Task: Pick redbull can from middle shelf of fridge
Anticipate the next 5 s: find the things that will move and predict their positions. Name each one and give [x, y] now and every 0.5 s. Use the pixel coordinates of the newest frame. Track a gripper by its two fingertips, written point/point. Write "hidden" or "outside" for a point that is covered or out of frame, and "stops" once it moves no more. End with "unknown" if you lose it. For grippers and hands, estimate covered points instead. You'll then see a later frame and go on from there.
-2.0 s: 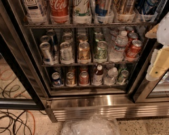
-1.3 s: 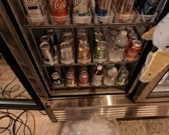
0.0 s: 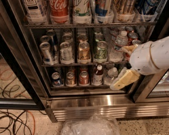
robot gripper with yellow fingers: [111, 88]/[122, 48] [105, 87]/[117, 48] [98, 86]/[113, 50] [89, 85]/[109, 52] [78, 84]/[102, 54] [70, 84]/[98, 60] [58, 83]/[88, 64] [56, 84]/[87, 64] [50, 87]/[81, 63] [43, 87]/[75, 64] [40, 86]/[73, 64]

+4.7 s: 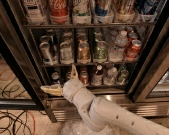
robot gripper with yellow fingers: [41, 87]/[73, 65] [40, 86]/[72, 64] [38, 85]/[71, 64] [36, 84]/[69, 63] [32, 87]/[63, 63] [32, 84]/[63, 61] [33, 79]/[62, 60] [34, 77]/[59, 60] [34, 76]/[58, 60] [34, 75]/[57, 60] [34, 73]/[56, 57]

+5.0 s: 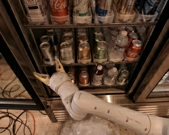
robot gripper with yellow fingers: [34, 73]/[56, 57] [34, 68]/[55, 54] [33, 64]/[54, 51] [33, 62]/[53, 49] [32, 61]/[53, 47] [33, 61]/[53, 48] [34, 60]/[54, 48] [41, 59]/[58, 50] [39, 60]/[57, 49] [38, 59]/[55, 49] [37, 58]/[54, 48]

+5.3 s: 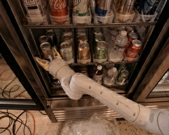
silver Red Bull can: [48, 52] [48, 52] [48, 52] [48, 52] [49, 52] [48, 51] [46, 50] [45, 49] [47, 50] [49, 53] [49, 59]
blue and silver Red Bull can: [46, 45] [45, 45] [44, 45] [45, 45] [47, 45] [47, 45] [47, 45] [47, 46] [47, 46] [47, 47] [47, 49]
robot gripper with yellow fingers: [36, 57]/[53, 48] [39, 55]/[53, 48] [41, 54]/[53, 48] [42, 54]/[53, 48] [42, 54]/[54, 48] [40, 52]/[53, 47] [39, 51]/[51, 45] [38, 50]/[51, 44] [39, 52]/[52, 46] [41, 57]/[54, 49] [42, 65]/[54, 56]

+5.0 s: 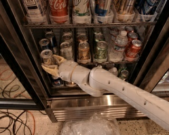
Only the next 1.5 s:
silver Red Bull can: [49, 59] [51, 65] [55, 69] [61, 71]
robot gripper with yellow fingers: [42, 65]/[54, 56] [44, 71]/[56, 61] [49, 76]/[59, 65] [56, 78]/[65, 67]

